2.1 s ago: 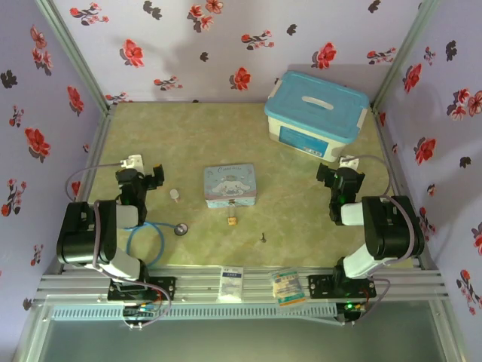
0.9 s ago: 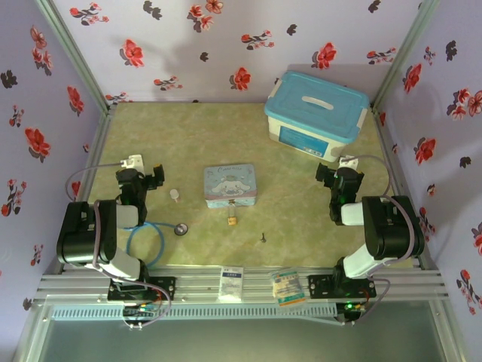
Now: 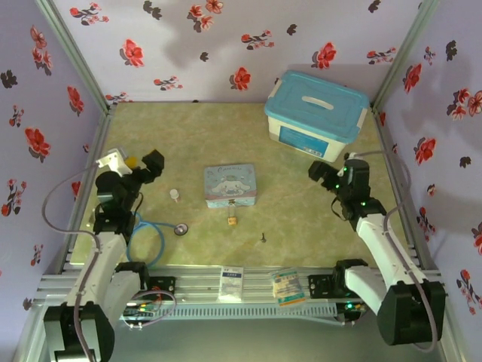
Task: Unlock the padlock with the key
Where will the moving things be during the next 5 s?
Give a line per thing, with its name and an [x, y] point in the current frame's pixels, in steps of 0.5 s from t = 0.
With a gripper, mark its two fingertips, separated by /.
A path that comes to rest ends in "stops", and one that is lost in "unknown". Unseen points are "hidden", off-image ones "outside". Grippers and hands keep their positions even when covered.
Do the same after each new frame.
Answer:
small metal key: [263, 238] [263, 238] hidden hidden hidden hidden hidden hidden hidden [267, 227] [260, 228]
robot's left gripper: [136, 157]/[157, 149] [193, 193]/[215, 192] [213, 208]/[236, 210] [218, 209]/[241, 210] [217, 210]/[240, 211] [217, 211]/[240, 211] [219, 211]/[242, 211] [220, 211]/[242, 210] [228, 212]/[245, 210] [243, 213]/[257, 213] [257, 214]/[265, 214]
robot's right gripper: [315, 166]/[337, 177] [274, 215]/[294, 219] [263, 232]/[276, 234] [262, 234]/[272, 236] [259, 238]/[268, 238] [262, 241]/[268, 241] [266, 244]/[272, 244] [269, 245]/[270, 245] [273, 240]/[274, 240] [268, 232]/[268, 232] [258, 229]/[258, 229]

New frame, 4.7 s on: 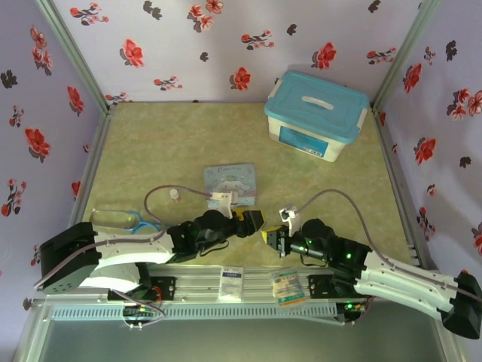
small metal key: [264, 228] [258, 228] hidden hidden [255, 217] [254, 213] [254, 209] [254, 208] [255, 207] [256, 209] [255, 213]
robot's left gripper: [250, 212]/[264, 212] [257, 216]/[262, 216] [259, 219]/[260, 219] [263, 221]/[263, 221] [256, 215]/[256, 215] [254, 205]/[255, 205] [254, 203]/[254, 203] [254, 203]/[254, 203] [256, 202]/[256, 202] [254, 200]/[255, 200] [243, 201]/[251, 201]
robot's right gripper: [264, 232]/[264, 232] [258, 228]/[258, 228] [258, 227]/[259, 227] [262, 228]/[263, 227] [264, 222]/[277, 215] [256, 219]/[262, 215] [252, 213]/[254, 211] [254, 211]/[257, 209] [253, 211]/[258, 208] [255, 209]/[255, 208] [260, 217]/[261, 217]

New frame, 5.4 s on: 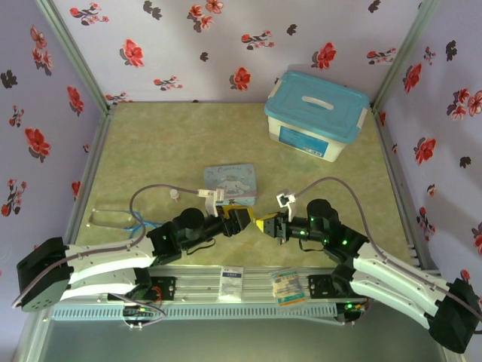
small metal key: [254, 219] [252, 223] [252, 226] [255, 213] [254, 202] [252, 203] [252, 205] [253, 208] [254, 209] hidden hidden
robot's left gripper: [242, 208]/[252, 210] [249, 214]/[253, 215] [251, 215]/[253, 215] [240, 206]/[248, 197] [252, 207]/[250, 194] [250, 203]/[247, 192] [249, 201]/[248, 194] [251, 206]/[250, 200] [251, 207]/[251, 205] [251, 205]/[251, 205] [252, 194]/[252, 194]
robot's right gripper: [258, 221]/[259, 221] [256, 222]/[256, 221] [257, 221]/[257, 220] [261, 200]/[262, 200] [251, 199]/[252, 198] [256, 204]/[256, 204] [257, 206]/[257, 206] [257, 207]/[257, 207] [256, 209]/[256, 209] [257, 210]/[258, 210] [259, 208]/[272, 200]

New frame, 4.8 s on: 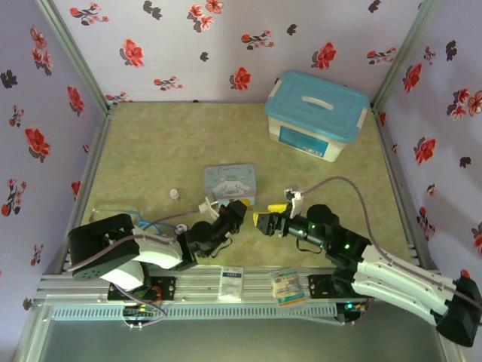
robot's left gripper: [249, 201]/[249, 201] [258, 198]/[258, 198] [258, 198]/[258, 198] [258, 197]/[258, 197] [259, 198]/[259, 198] [259, 197]/[259, 197] [260, 198]/[260, 198] [249, 201]/[255, 200] [251, 205]/[255, 205] [252, 204]/[256, 204] [257, 205]/[258, 205]
robot's right gripper: [255, 214]/[269, 207] [254, 210]/[258, 205] [253, 208]/[254, 205] [254, 207]/[255, 205] [255, 208]/[256, 206] [255, 212]/[256, 210] [256, 208]/[256, 207] [259, 209]/[259, 209] [262, 207]/[262, 207] stops

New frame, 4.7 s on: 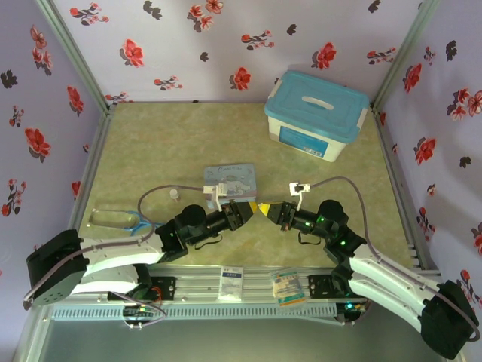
small metal key: [258, 205] [255, 204] [253, 205] [254, 208] [255, 206] [256, 207] [263, 208] [274, 209] [279, 211] stops
robot's left gripper: [254, 205]/[257, 204] [257, 204]/[257, 204] [248, 200]/[249, 200] [251, 205]/[251, 206] [252, 203]/[252, 203] [255, 202]/[255, 203] [242, 194]/[252, 196] [218, 206]/[234, 201] [224, 213]/[239, 210] [227, 217]/[242, 217] [228, 220]/[238, 221]
robot's right gripper: [262, 206]/[262, 206] [262, 206]/[262, 205] [261, 205]/[264, 202] [256, 205]/[255, 203] [257, 208]/[256, 206] [258, 207]/[258, 207] [261, 207]/[261, 207] [280, 214]/[281, 214] [281, 215]/[282, 215] stops

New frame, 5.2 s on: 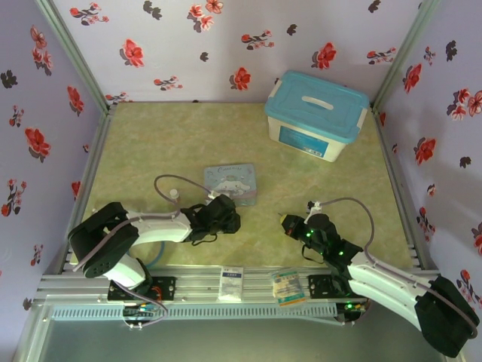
small metal key: [281, 215] [271, 215] [261, 215] [253, 215] [249, 218] [247, 213] stops
brass padlock: hidden hidden [236, 210] [240, 204] stops
robot's left gripper: [230, 221]/[237, 221] [236, 219]/[239, 219] [237, 217]/[239, 216] [241, 208]/[242, 207] [243, 207]/[244, 206] stops
robot's right gripper: [283, 218]/[284, 218] [279, 220]/[279, 221] [263, 217]/[263, 217] [255, 218]/[255, 218] [251, 219]/[251, 220] [250, 215]/[250, 215] [249, 213]/[249, 213] [251, 216]/[251, 216] [251, 215]/[251, 215] [249, 214]/[249, 214] [250, 211]/[251, 211]

